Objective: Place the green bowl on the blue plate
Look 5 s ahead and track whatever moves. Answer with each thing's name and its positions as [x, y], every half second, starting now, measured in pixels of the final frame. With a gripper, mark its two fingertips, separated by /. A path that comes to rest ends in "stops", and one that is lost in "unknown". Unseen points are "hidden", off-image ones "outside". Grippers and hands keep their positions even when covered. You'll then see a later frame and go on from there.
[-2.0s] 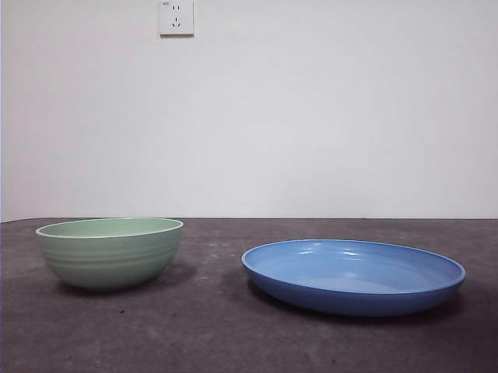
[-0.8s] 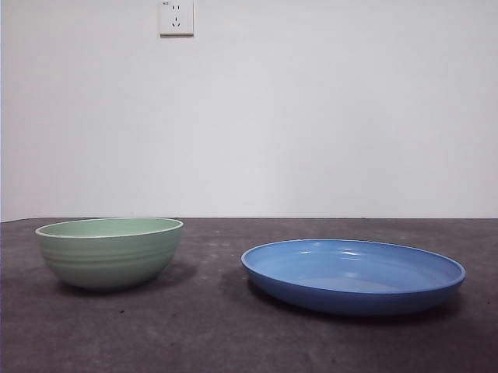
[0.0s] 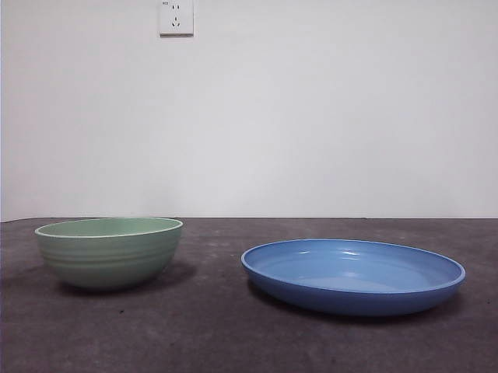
green bowl: [110, 253] [110, 253] [110, 253] [110, 253] [110, 253] [110, 253] [110, 253] [106, 253] [128, 225] [228, 182] [325, 215]
left gripper: outside outside outside [29, 42]/[93, 27] [18, 124]/[92, 95] [12, 211]/[92, 184] [19, 255]/[89, 238] [35, 254]/[68, 247] [69, 211]/[81, 210] [171, 173]/[181, 170] [262, 208]/[272, 205]

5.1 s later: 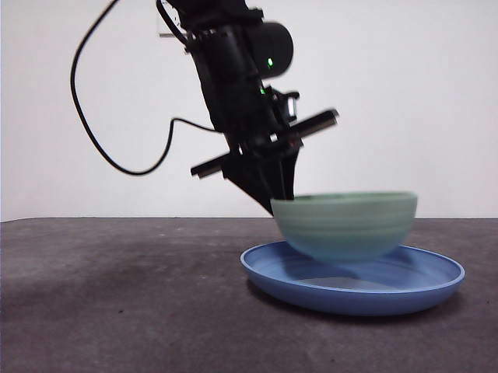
green bowl: [344, 226] [340, 247] [338, 251] [338, 251] [338, 251] [338, 251] [338, 251] [338, 251] [338, 251] [338, 251] [327, 234]
blue plate: [353, 277] [353, 277] [353, 277] [353, 277] [353, 277] [353, 277] [353, 277] [353, 277] [353, 277] [353, 277] [342, 259]
left gripper: [279, 218]/[289, 216] [272, 232]/[290, 232] [259, 183]/[309, 172] outside outside outside outside outside outside outside outside
right gripper: outside outside outside outside outside outside outside [445, 140]/[496, 171] [433, 191]/[484, 224] [419, 239]/[454, 257] [406, 241]/[426, 247]

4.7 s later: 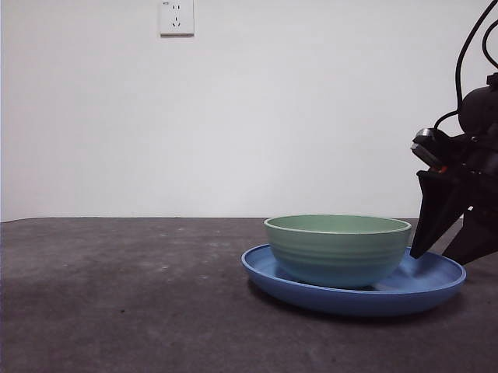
green bowl: [338, 251] [320, 222] [284, 204] [201, 226] [206, 248] stops
blue plate: [353, 277] [335, 247] [298, 228] [211, 253] [215, 274] stops
right gripper: [413, 256]/[440, 263] [401, 232]/[417, 236] [372, 216]/[379, 218] [296, 236]/[306, 236] [295, 230]/[318, 238] [350, 80]/[407, 107] outside outside outside outside outside

